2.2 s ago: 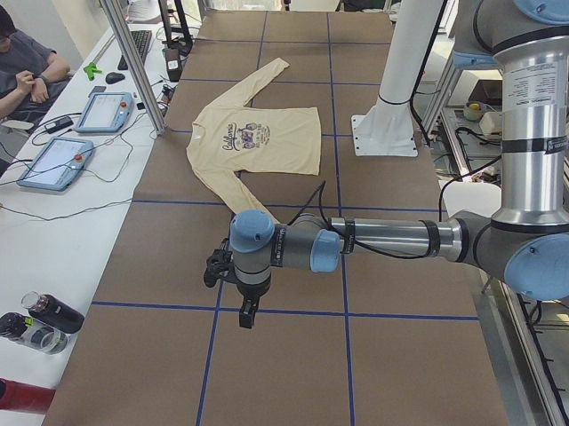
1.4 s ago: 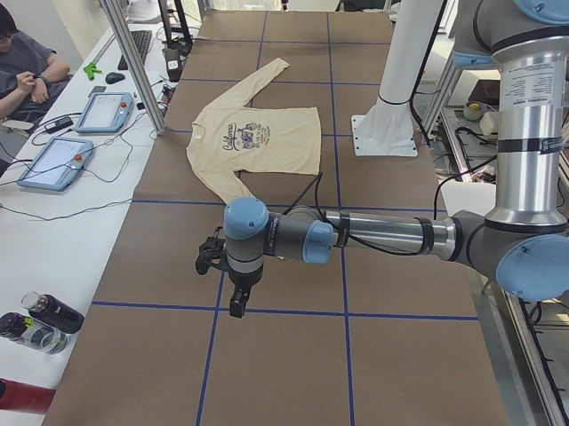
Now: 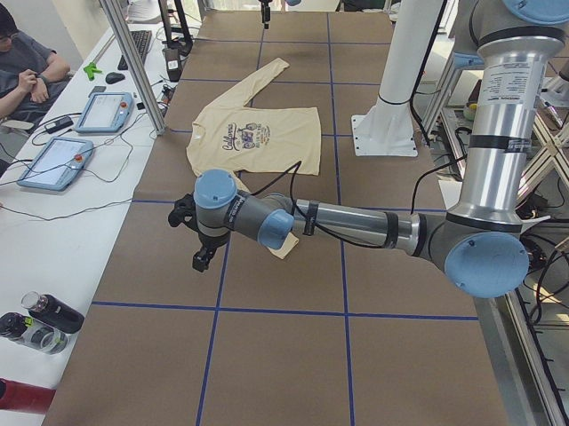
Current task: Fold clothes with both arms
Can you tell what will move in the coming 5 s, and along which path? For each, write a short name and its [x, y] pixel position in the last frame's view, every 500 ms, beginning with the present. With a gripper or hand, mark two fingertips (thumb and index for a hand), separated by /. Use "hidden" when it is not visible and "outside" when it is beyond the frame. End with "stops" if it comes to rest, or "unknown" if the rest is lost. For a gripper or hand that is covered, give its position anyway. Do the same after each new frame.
robot's right gripper: [267, 29]/[265, 24] [269, 48]/[268, 42] [273, 55]/[272, 49] [277, 60]/[276, 53] [278, 62]/[277, 55] [280, 63]/[279, 56] [281, 64]/[280, 58] [281, 64]/[280, 60] [280, 62]/[280, 62] [277, 59]/[277, 59] [258, 62]/[258, 62]

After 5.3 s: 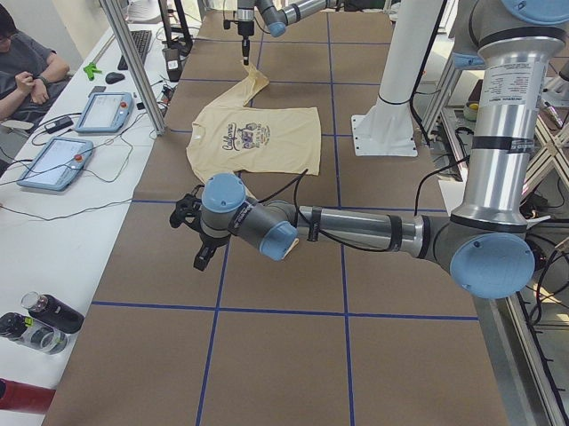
robot's left gripper: [204, 264]/[219, 238] [204, 265]/[219, 239] [205, 270]/[220, 244] [206, 279]/[220, 252] [205, 288]/[219, 260] [203, 288]/[217, 260] [202, 286]/[215, 258] [202, 286]/[215, 257] [200, 280]/[212, 251] [208, 257]/[215, 229] [240, 236]/[241, 211]
robot's right gripper: [246, 65]/[246, 65] [227, 70]/[227, 70] [210, 69]/[210, 69] [210, 93]/[210, 93] [210, 107]/[210, 107] [212, 117]/[211, 117] [213, 130]/[213, 129] [207, 133]/[208, 129] [206, 132]/[208, 122] [212, 113]/[216, 105] [229, 86]/[234, 78]

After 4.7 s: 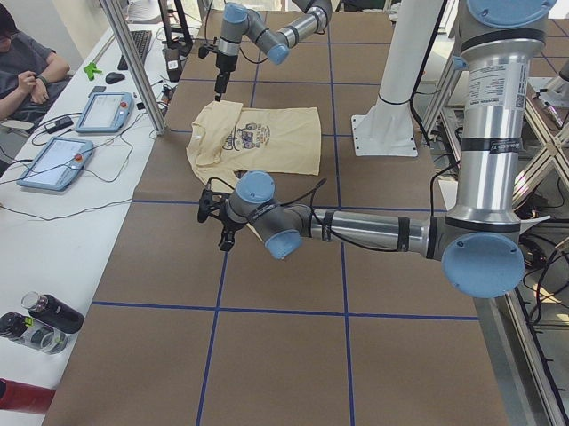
robot's left gripper: [221, 245]/[225, 219] [252, 235]/[251, 211] [274, 242]/[269, 220] [283, 253]/[277, 232] [285, 258]/[279, 237] [287, 257]/[282, 238] [287, 256]/[283, 240] stops
robot's right gripper: [218, 102]/[222, 94] [240, 75]/[243, 67] [258, 63]/[259, 53] stops

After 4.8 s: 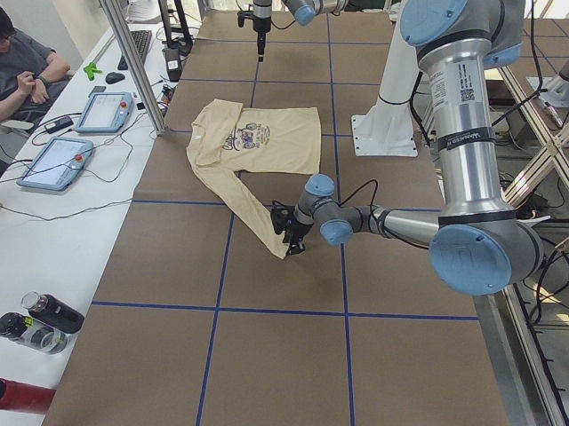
cream long-sleeve printed shirt: [250, 152] [250, 152] [250, 152] [250, 150] [249, 147] [248, 144] [249, 141] stops
robot's left gripper: [288, 254]/[285, 242] [287, 251]/[285, 245] [286, 245]/[286, 243] [288, 225]/[288, 224] [257, 184]/[257, 183] [223, 133]/[223, 133] [225, 78]/[225, 77] [244, 78]/[244, 77] [241, 95]/[241, 94] [256, 98]/[255, 97] [261, 106]/[255, 91]
robot's right gripper: [261, 62]/[262, 52] [261, 62]/[262, 52] [261, 61]/[261, 51] [261, 60]/[262, 50] [262, 57]/[263, 48] [269, 53]/[271, 44] [272, 48]/[274, 39] stops

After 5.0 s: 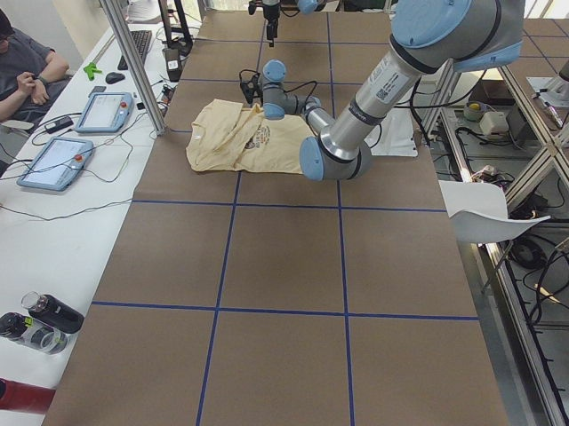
hand of seated person on the right: [32, 93]/[36, 102] [32, 94]/[36, 102] [32, 94]/[36, 102] [32, 95]/[37, 102] [33, 96]/[37, 102] [30, 94]/[34, 100] [27, 91]/[31, 97] [25, 89]/[28, 96] [24, 89]/[28, 95] [24, 89]/[28, 95] outside
robot's left gripper: [261, 106]/[255, 91] [258, 122]/[252, 102] [266, 138]/[261, 117] [270, 141]/[265, 120] stops
robot's right gripper: [272, 47]/[276, 38] [273, 50]/[276, 41] [283, 65]/[287, 59] [301, 84]/[304, 78] [310, 99]/[312, 92] [312, 110]/[314, 102] [312, 111]/[315, 102] [313, 112]/[316, 104] [315, 112]/[317, 106] stops

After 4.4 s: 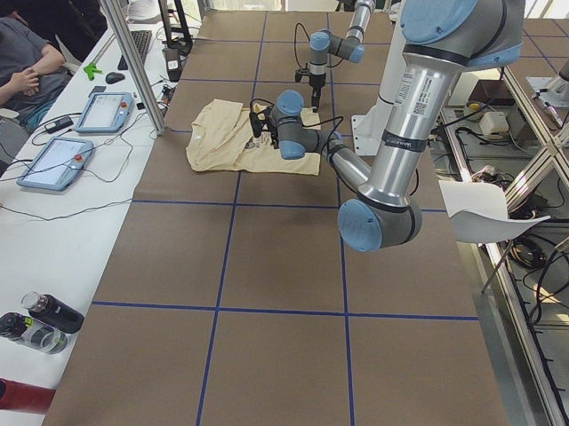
hand of seated person on the left: [34, 72]/[39, 78] outside outside outside outside outside outside outside [33, 110]/[36, 115] [40, 111]/[43, 115] outside
hand of seated person on the right: [24, 89]/[28, 95] outside outside outside outside outside outside outside [36, 98]/[45, 102] [44, 98]/[52, 103] outside
robot's left gripper: [272, 144]/[267, 123] [272, 144]/[267, 123] [272, 144]/[267, 123] [281, 151]/[275, 130] [297, 163]/[291, 144] [307, 165]/[301, 147] [310, 167]/[304, 150] [310, 172]/[304, 156] [312, 175]/[306, 160] [314, 176]/[308, 162] [314, 176]/[310, 163]
robot's right gripper: [315, 112]/[317, 107] [315, 111]/[316, 109] [316, 109]/[316, 109] [316, 106]/[316, 106] [315, 104]/[315, 104] [314, 103]/[314, 103] stops

